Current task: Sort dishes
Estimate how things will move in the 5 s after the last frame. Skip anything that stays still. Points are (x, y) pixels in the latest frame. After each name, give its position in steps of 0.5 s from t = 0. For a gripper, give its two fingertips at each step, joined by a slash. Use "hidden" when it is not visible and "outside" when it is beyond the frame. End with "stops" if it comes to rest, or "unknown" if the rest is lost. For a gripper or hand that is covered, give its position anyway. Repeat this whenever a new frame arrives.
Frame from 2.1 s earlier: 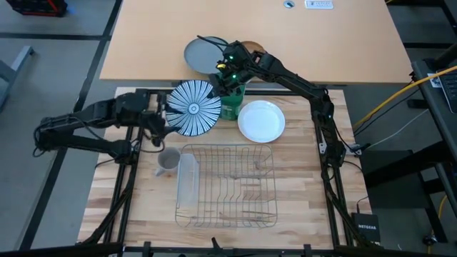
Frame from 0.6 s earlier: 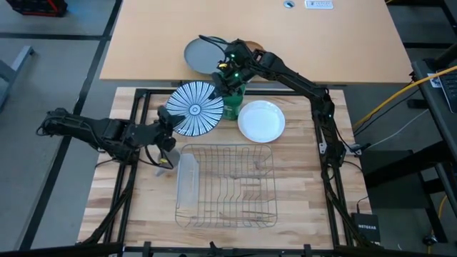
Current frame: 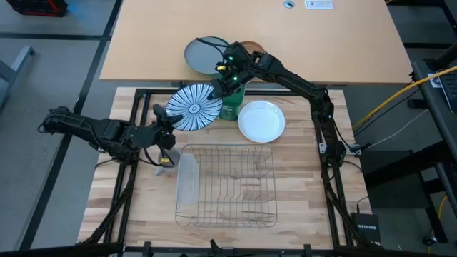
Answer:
blue and white striped plate: (194, 107) (193, 110) (190, 109) (187, 108) (187, 106) (192, 115) (203, 137) (213, 159) (221, 175) stops
robot's left gripper: (182, 117)/(182, 118) (181, 121)/(181, 122) (180, 120)/(181, 121) (179, 120)/(179, 120) (180, 118)/(180, 119) (182, 121)/(183, 121) (194, 142)/(195, 143) (206, 165)/(206, 165) (214, 180)/(214, 181) stops
robot's right gripper: (208, 98)/(210, 98) (208, 94)/(210, 92) (209, 91)/(211, 89) (211, 83)/(213, 81) (219, 69)/(221, 66) (225, 63)/(227, 59) (230, 66)/(232, 62) (236, 63)/(237, 58) (241, 63)/(242, 58) (244, 70)/(245, 66) (250, 82)/(250, 78)

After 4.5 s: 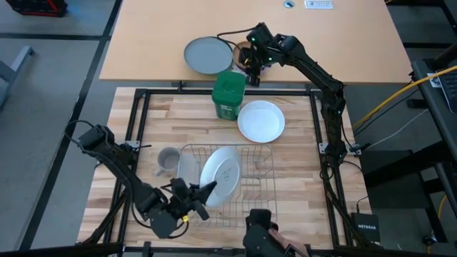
robot's right gripper: (244, 70)/(245, 66) (250, 82)/(250, 78) (254, 95)/(253, 91) (250, 112)/(249, 109) (250, 128)/(248, 124) (252, 134)/(250, 130) (253, 152)/(250, 148) (248, 165)/(244, 162) (237, 164)/(234, 160) (235, 165)/(232, 161) (233, 167)/(230, 163)

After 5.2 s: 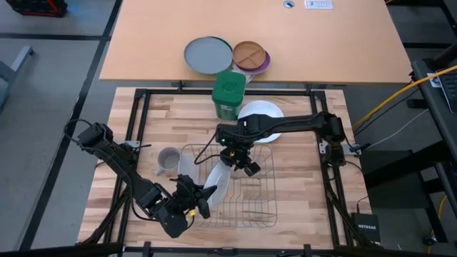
robot's left gripper: (217, 186)/(218, 186) (217, 186)/(217, 187) (220, 183)/(223, 185) (220, 184)/(224, 188) (211, 176)/(214, 181) (208, 147)/(210, 152) (219, 130)/(221, 135) (220, 114)/(220, 118) (217, 106)/(218, 111) stops
robot's right gripper: (233, 168)/(230, 164) (233, 167)/(230, 163) (230, 165)/(228, 161) (232, 163)/(229, 159) (234, 153)/(232, 149) (243, 134)/(241, 129) (263, 100)/(265, 94) (274, 87)/(277, 84) (286, 99)/(289, 99) (283, 110)/(286, 110) (281, 114)/(284, 115)

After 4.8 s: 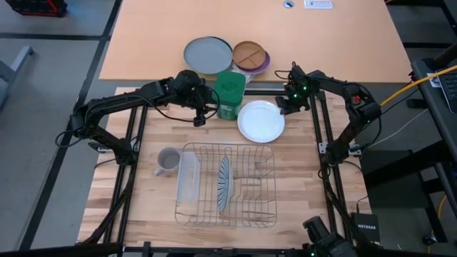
white plate: (261, 121) (259, 122) (256, 123) (253, 123) (252, 121) (251, 119) (251, 114) (251, 114) (248, 119) stops
green lidded container: (228, 96) (227, 96) (225, 96) (223, 96) (222, 96) stops
robot's left gripper: (217, 104)/(217, 109) (217, 104)/(217, 109) (217, 104)/(217, 109) (218, 106)/(217, 111) (218, 106)/(217, 111) (218, 103)/(217, 108) (224, 97)/(223, 102) (216, 107)/(214, 111) (209, 97)/(209, 99) (204, 101)/(204, 101) (190, 115)/(190, 115)
robot's right gripper: (281, 114)/(285, 114) (278, 118)/(281, 118) (274, 122)/(276, 122) (273, 120)/(274, 120) (272, 119)/(272, 119) (270, 110)/(271, 110) (269, 103)/(269, 103) (269, 103)/(270, 103) (267, 107)/(267, 107) stops

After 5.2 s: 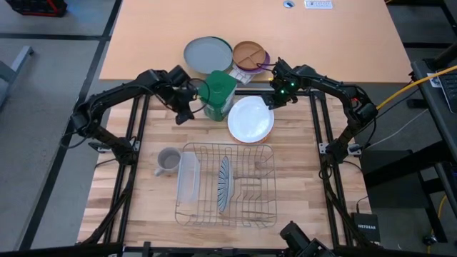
green lidded container: (218, 96) (219, 95) (220, 94) (214, 96) (208, 96) (201, 97) (187, 97) (171, 98) stops
robot's left gripper: (193, 119)/(193, 119) (205, 124)/(205, 124) (204, 111)/(204, 111) (199, 107)/(199, 107) (224, 77)/(224, 77) (217, 91)/(217, 91) (189, 93)/(189, 93) (177, 85)/(177, 85) (213, 91)/(213, 91) (226, 101)/(228, 104) (230, 105)/(232, 108)

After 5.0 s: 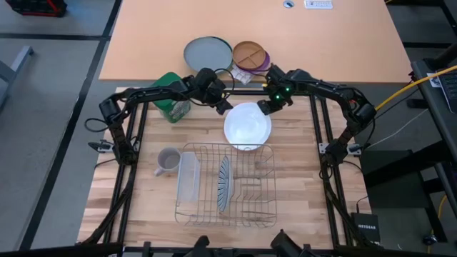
robot's left gripper: (230, 105)/(232, 108) (227, 106)/(230, 109) (227, 115)/(230, 118) (227, 112)/(229, 115) (226, 107)/(228, 110) (226, 109)/(228, 112) (226, 112)/(228, 115) (225, 112)/(227, 115) (228, 117)/(229, 120) stops
robot's right gripper: (266, 114)/(266, 114) (261, 117)/(262, 117) (259, 118)/(259, 118) (259, 117)/(259, 117) (259, 118)/(259, 118) (259, 117)/(259, 117) stops

